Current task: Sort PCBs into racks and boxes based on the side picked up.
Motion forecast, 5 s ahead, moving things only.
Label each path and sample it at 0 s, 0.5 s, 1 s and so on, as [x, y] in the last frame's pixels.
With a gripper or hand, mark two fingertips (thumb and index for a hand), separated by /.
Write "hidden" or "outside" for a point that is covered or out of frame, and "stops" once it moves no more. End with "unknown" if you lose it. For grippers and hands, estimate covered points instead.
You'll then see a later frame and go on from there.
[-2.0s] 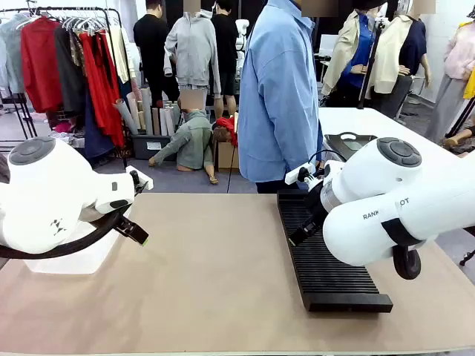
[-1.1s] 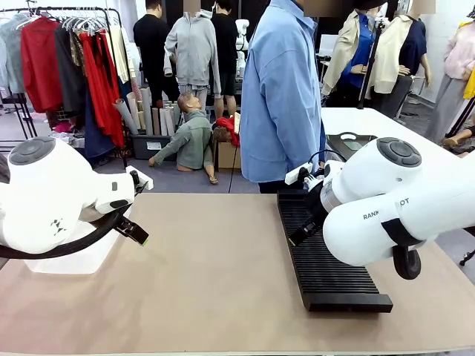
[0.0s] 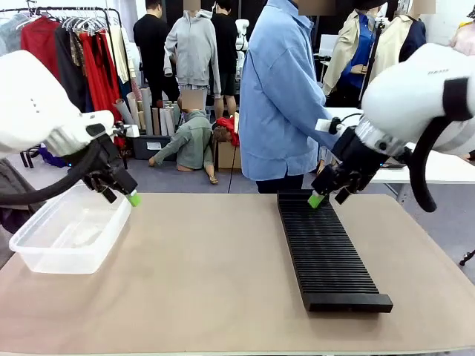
black tray: [361, 150] [353, 133] [315, 140] [269, 147] [224, 154] [216, 159] [217, 164] [226, 164] [218, 168] [213, 168] [209, 168]
green circuit board: hidden [355, 136] [303, 144] [254, 149] [204, 155] [195, 159] [195, 164] [212, 148] [210, 148] [208, 154] [207, 162]
green circuit board: hidden [353, 129] [319, 138] [282, 146] [245, 154] [238, 160] [239, 165] [247, 166] [241, 169] [237, 168] [233, 166]
hand on the left: outside [353, 142]/[346, 150] [285, 143]/[283, 151] [230, 144]/[229, 153] [175, 146]/[175, 155] [184, 152]/[169, 158] [210, 159]/[176, 162] [207, 144]/[204, 150] [208, 143]/[202, 147] [208, 148]/[204, 150] [207, 154]/[208, 154]
hand on the right: outside [334, 116]/[329, 122] [337, 128]/[332, 133] [305, 137]/[302, 144] [272, 147]/[273, 155] [267, 152]/[268, 162] [269, 156]/[269, 167] [278, 159]/[278, 171] [271, 161]/[272, 172] [266, 159]/[267, 171] [261, 156]/[263, 168]
robot's left gripper: [137, 206]/[116, 201] [126, 176]/[112, 184] [95, 150]/[88, 167] [78, 145]/[77, 165] stops
robot's right gripper: [336, 202]/[311, 204] [352, 197]/[334, 185] [382, 187]/[377, 164] [397, 188]/[402, 161] [403, 187]/[410, 159] stops

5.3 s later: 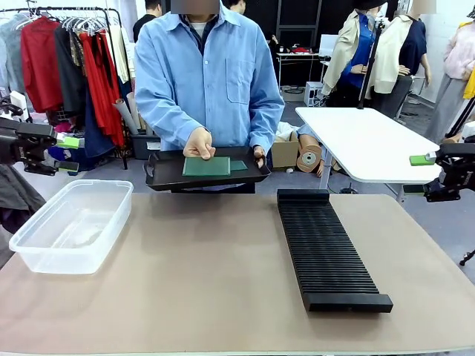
green circuit board: [206, 166] [204, 167] [208, 171] [212, 175] [215, 175] [218, 176] [220, 176] [222, 176] stops
green circuit board: [230, 165] [229, 165] [232, 168] [236, 170] [238, 171] [239, 171] [239, 171] [239, 171] [238, 171] hidden hidden
hand on the left: [207, 158]/[210, 156] [205, 159]/[209, 156] [208, 163]/[212, 161] [212, 165]/[216, 164] [216, 166]/[219, 165] [218, 167]/[221, 165] [219, 167]/[222, 165] [221, 167]/[224, 165] stops
hand on the right: [258, 155]/[260, 167] [258, 154]/[260, 166] [261, 158]/[263, 170] [265, 161]/[267, 173] [267, 162]/[268, 174] [268, 162]/[269, 174] [268, 162]/[269, 173] outside outside outside outside
robot's right gripper: [403, 189]/[409, 162] [391, 185]/[398, 157] [358, 177]/[364, 149] [321, 176]/[324, 150] [293, 184]/[296, 159] [266, 181]/[269, 157] [253, 180]/[258, 156] [239, 180]/[243, 155] [235, 178]/[238, 154] [232, 174]/[233, 161] [232, 170]/[232, 169]

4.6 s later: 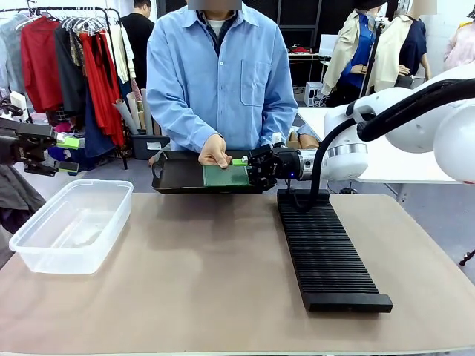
green circuit board: [226, 175] [225, 174] [226, 177] [226, 177] [226, 177] [227, 176] [228, 176] [230, 176] [253, 177] [282, 178] [303, 182]
hand on the left: [224, 167]/[227, 165] [223, 165]/[226, 164] [223, 168]/[226, 165] [223, 168]/[227, 165] [176, 167]/[167, 173] [153, 166]/[140, 177] [152, 165]/[145, 176] [152, 164]/[150, 175] [155, 163]/[153, 173] [158, 162]/[156, 171] [160, 162]/[158, 170]
robot's right gripper: [232, 173]/[233, 163] [232, 170]/[232, 170] [232, 173]/[232, 173] [233, 173]/[233, 172] [233, 173]/[233, 172] [233, 173]/[233, 172] [233, 173]/[233, 172] [235, 172]/[235, 172] [265, 168]/[265, 167] [297, 168]/[297, 168] [312, 178]/[312, 178]

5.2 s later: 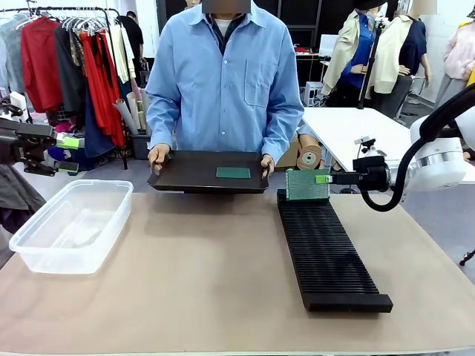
green circuit board: [307, 185] [310, 188] [309, 195] [310, 198] [310, 200] [311, 201] [312, 203] [311, 203] stops
robot's right gripper: [315, 180]/[315, 180] [316, 185]/[317, 185] [315, 192]/[315, 192] [317, 196]/[317, 196] [317, 197]/[317, 197] [317, 197]/[317, 197] [320, 199]/[321, 199] [320, 200]/[320, 201] [317, 201]/[317, 201] stops

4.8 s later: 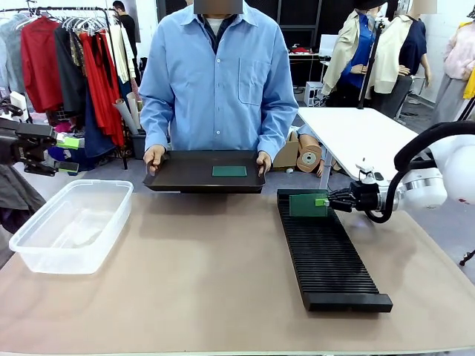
hand on the right: [259, 162]/[260, 174] [258, 162]/[261, 173] [230, 159]/[243, 170] [222, 163]/[235, 173] [224, 165]/[236, 172] [231, 163]/[241, 168] [236, 163]/[242, 164] [237, 166]/[236, 162] [236, 165]/[232, 162] [235, 163]/[231, 160] [231, 159]/[228, 156]
robot's right gripper: [315, 202]/[315, 202] [316, 203]/[316, 203] [318, 203]/[319, 203] [318, 201]/[321, 204] [323, 197]/[330, 203] [325, 196]/[333, 203] [325, 196]/[333, 203] [325, 196]/[333, 203] [325, 196]/[333, 203] [332, 181]/[340, 189] [337, 169]/[347, 172]

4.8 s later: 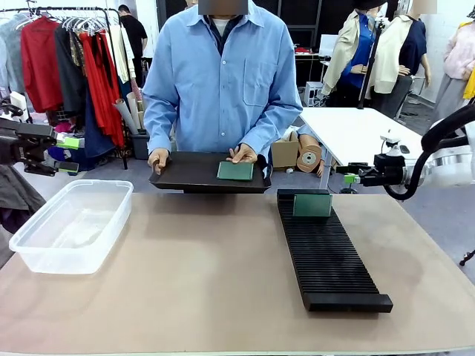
green circuit board: [235, 171] [230, 165] [226, 159] [222, 155] [221, 154] [220, 153] [217, 153] [221, 152] [225, 152] [229, 154] [232, 155]
hand on the right: [234, 162]/[231, 158] [228, 156]/[225, 154] [222, 151]/[219, 150] [217, 146]/[214, 147] [217, 145]/[214, 146] [216, 144]/[213, 146] [213, 144]/[210, 145] [218, 143]/[215, 144] [222, 143]/[219, 144] [225, 144]/[222, 145] [228, 145]/[225, 146]
robot's right gripper: [335, 170]/[344, 177] [339, 173]/[354, 164] [345, 178]/[354, 158] [345, 179]/[354, 157] [344, 179]/[354, 158] [344, 179]/[354, 158] [341, 179]/[350, 157] [328, 171]/[335, 149] [306, 169]/[310, 146] [281, 168]/[283, 145] [270, 163]/[272, 140]

